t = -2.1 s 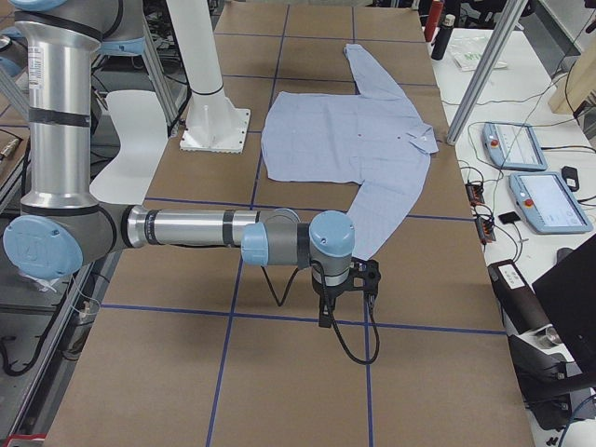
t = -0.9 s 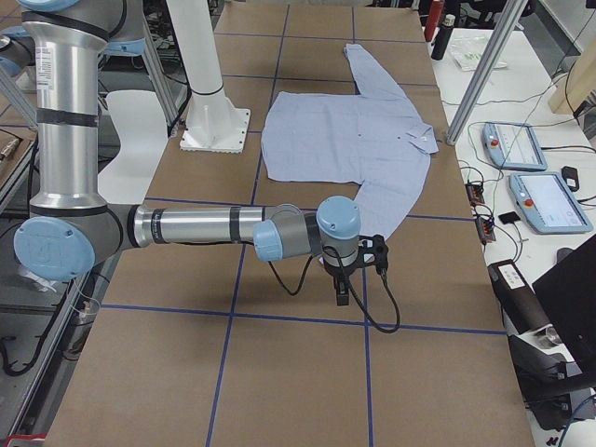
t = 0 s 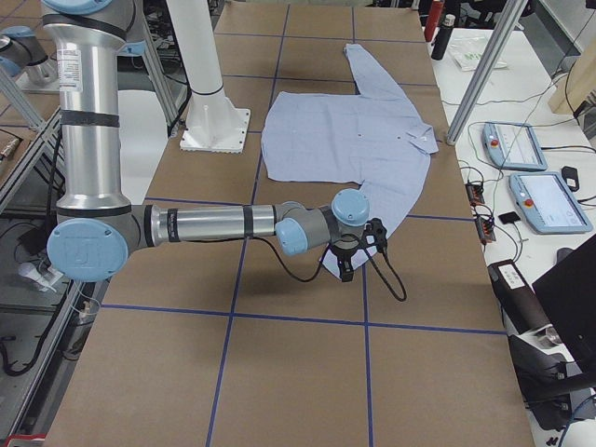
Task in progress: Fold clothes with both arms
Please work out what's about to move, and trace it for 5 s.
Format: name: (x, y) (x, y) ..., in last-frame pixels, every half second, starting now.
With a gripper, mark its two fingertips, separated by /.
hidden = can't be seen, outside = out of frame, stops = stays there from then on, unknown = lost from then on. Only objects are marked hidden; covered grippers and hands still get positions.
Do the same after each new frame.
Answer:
robot's right gripper: (338, 248)/(343, 276) (340, 251)/(348, 277) (341, 244)/(345, 269) (336, 246)/(338, 270) (332, 251)/(334, 275) (330, 255)/(332, 277) (330, 259)/(331, 274) (332, 259)/(332, 269) (331, 262)/(331, 268) (331, 260)/(332, 270) (335, 260)/(336, 271)

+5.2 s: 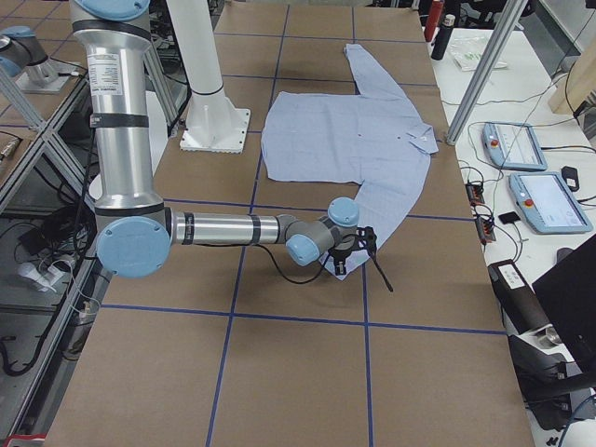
robot's right gripper: (336, 260)/(337, 272) (342, 263)/(345, 274) (344, 264)/(346, 278) (343, 262)/(347, 279) (342, 262)/(346, 281) (342, 264)/(345, 282) (341, 266)/(344, 284) (341, 267)/(343, 281) (341, 268)/(342, 277) (345, 263)/(345, 264) (353, 241)/(354, 243)

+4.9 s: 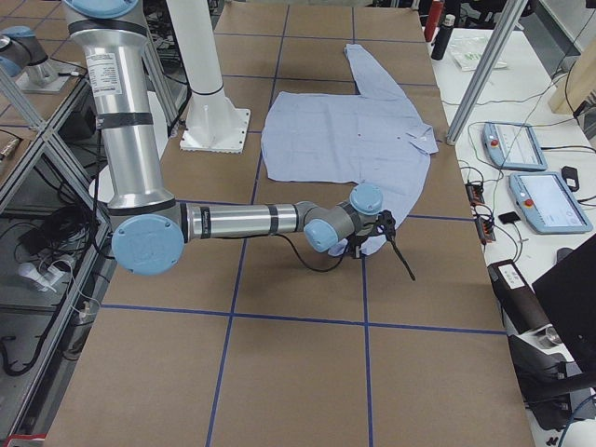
light blue shirt: (354, 146) (353, 142) (353, 139) (351, 137) stops
robot's right gripper: (350, 250)/(351, 251) (366, 201)/(367, 203) (381, 146)/(382, 147) (391, 103)/(391, 104) (408, 82)/(408, 83) (403, 77)/(404, 78) (394, 77)/(394, 78) (388, 82)/(389, 83) (383, 92)/(384, 93) (378, 101)/(378, 102) (377, 103)/(377, 104)

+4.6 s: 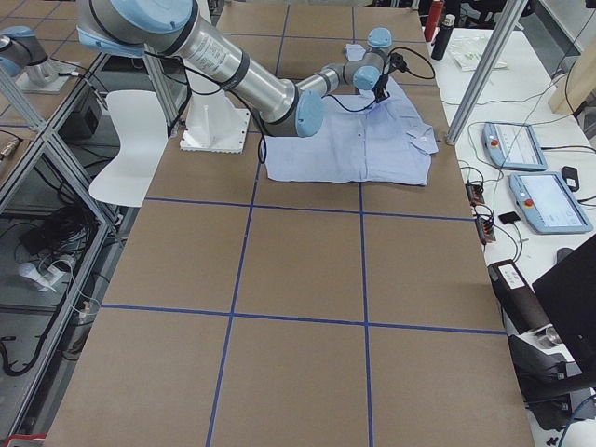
robot's left gripper: outside outside outside outside outside outside/(353, 4) (349, 19)/(353, 25) (344, 36)/(350, 42) (344, 40)/(351, 46) stops
robot's right gripper: (378, 101)/(378, 102) (377, 104)/(377, 104) (375, 103)/(376, 104) (371, 90)/(379, 101) (369, 82)/(377, 96) (365, 83)/(370, 96) (365, 87)/(368, 102) (362, 92)/(365, 109) stops

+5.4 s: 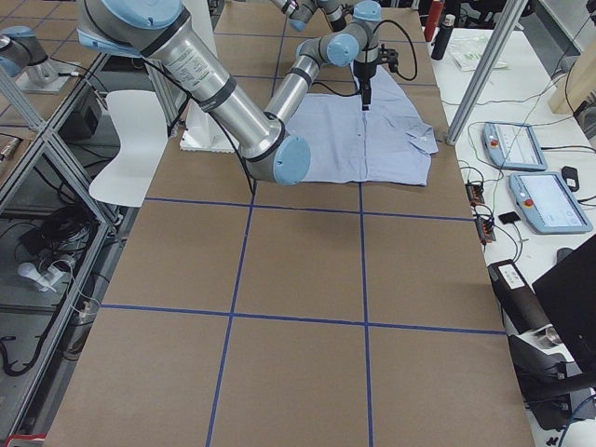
robot's left gripper: (348, 46)/(351, 49) (348, 46)/(351, 49) (349, 47)/(351, 49) (349, 46)/(351, 48) (349, 46)/(351, 48) (350, 46)/(351, 47) (352, 45)/(352, 45) (357, 34)/(357, 34) (367, 23)/(367, 24) (380, 26)/(381, 26) (387, 35)/(387, 35)
robot's right gripper: (362, 94)/(365, 110) (362, 93)/(365, 109) (362, 95)/(365, 111) (362, 97)/(365, 113) (362, 97)/(365, 114) (362, 97)/(365, 114) (362, 99)/(364, 116) (359, 108)/(361, 124) (357, 120)/(359, 138) (353, 137)/(354, 156) (350, 151)/(352, 170)

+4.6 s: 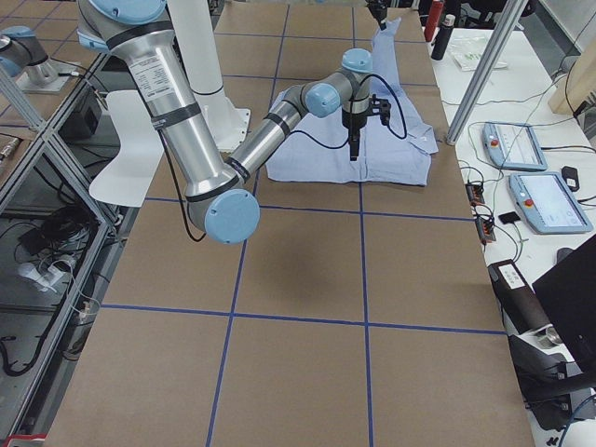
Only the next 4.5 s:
robot's left gripper: (383, 28)/(383, 29) (385, 38)/(385, 38) (375, 53)/(375, 53) (375, 58)/(375, 58) (371, 75)/(372, 75) (359, 99)/(359, 99) (346, 114)/(345, 114) (345, 118)/(345, 118) (345, 119)/(344, 119) (335, 127)/(335, 127)
robot's right gripper: (352, 140)/(353, 159) (350, 151)/(352, 171) (350, 154)/(352, 173) (350, 155)/(352, 174) (351, 155)/(352, 174) (350, 155)/(352, 174) (350, 154)/(351, 174) (348, 151)/(349, 171) stops

